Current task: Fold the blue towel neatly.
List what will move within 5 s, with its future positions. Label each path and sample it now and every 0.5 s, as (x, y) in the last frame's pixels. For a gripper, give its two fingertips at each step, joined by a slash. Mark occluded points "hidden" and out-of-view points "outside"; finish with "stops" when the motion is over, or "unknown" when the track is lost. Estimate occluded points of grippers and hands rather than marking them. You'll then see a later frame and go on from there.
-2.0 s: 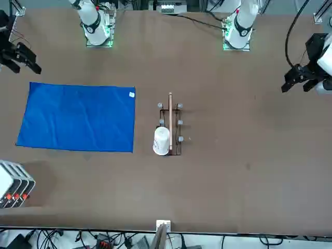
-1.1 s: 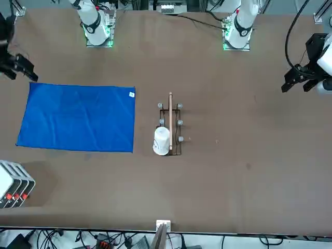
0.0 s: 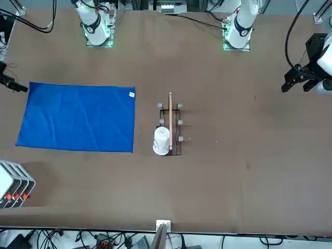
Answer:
left gripper: (27, 91)/(25, 88) (30, 86)/(27, 85) (34, 84)/(30, 84) (36, 88)/(33, 87) (37, 89)/(34, 88) (32, 88)/(30, 87) (35, 87)/(33, 87) (36, 87)/(34, 87) (37, 86)/(35, 87) (36, 86)/(34, 86) (35, 84)/(34, 85)

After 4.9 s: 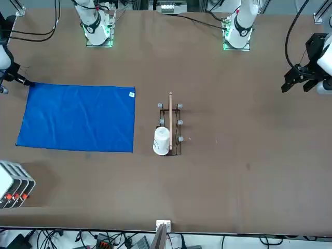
blue towel: (78, 118) (78, 118) (78, 118) (80, 118) (88, 119) (93, 119) (97, 119) (99, 119) (101, 119) stops
left gripper: (35, 84)/(34, 85) (35, 85)/(34, 86) (36, 85)/(35, 87) (41, 86)/(41, 88) (61, 88)/(60, 89) (79, 87)/(79, 89) (93, 88)/(93, 89) (105, 86)/(104, 88) (115, 83)/(114, 85) (121, 81)/(120, 82) (125, 79)/(125, 81)

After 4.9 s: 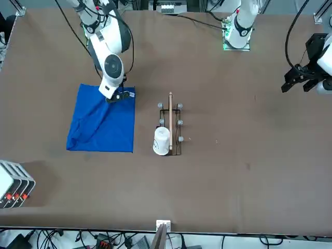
left gripper: (125, 79)/(124, 81) (127, 80)/(127, 81) (130, 80)/(130, 82) (132, 81)/(132, 83) (134, 83)/(133, 84) (134, 83)/(134, 85) (135, 84)/(134, 85) (135, 84)/(135, 86) stops

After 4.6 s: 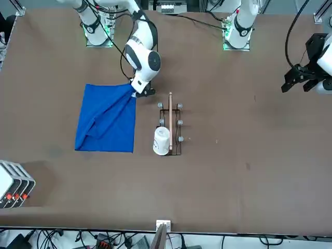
left gripper: (137, 83)/(136, 86) (138, 83)/(136, 86) (139, 83)/(136, 86) (136, 88)/(132, 90) (128, 98)/(124, 100) (117, 108)/(114, 110) (106, 118)/(104, 120) (107, 119)/(105, 122) (105, 120)/(103, 123) (102, 121)/(99, 124) (101, 120)/(98, 124)

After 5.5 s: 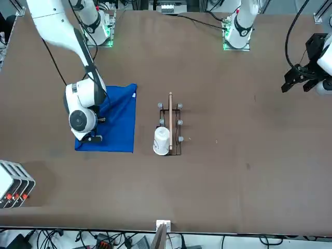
left gripper: (100, 119)/(97, 122) (100, 118)/(97, 122) (99, 119)/(96, 122) (98, 120)/(97, 122) (98, 120)/(97, 121) (98, 120)/(97, 122) (99, 121)/(98, 122) (102, 123)/(101, 124) (108, 126)/(107, 127) (115, 128)/(115, 129) (123, 130)/(123, 131)

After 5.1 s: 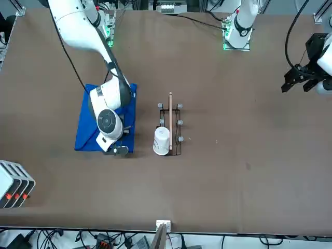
left gripper: (125, 131)/(125, 132) (128, 132)/(128, 133) (131, 134)/(131, 135) (133, 136)/(133, 137) (134, 138)/(134, 139) (135, 140)/(134, 141) (136, 141)/(135, 143) (140, 139)/(134, 142) (141, 138)/(133, 141) (126, 133)/(121, 138) (98, 127)/(94, 133)

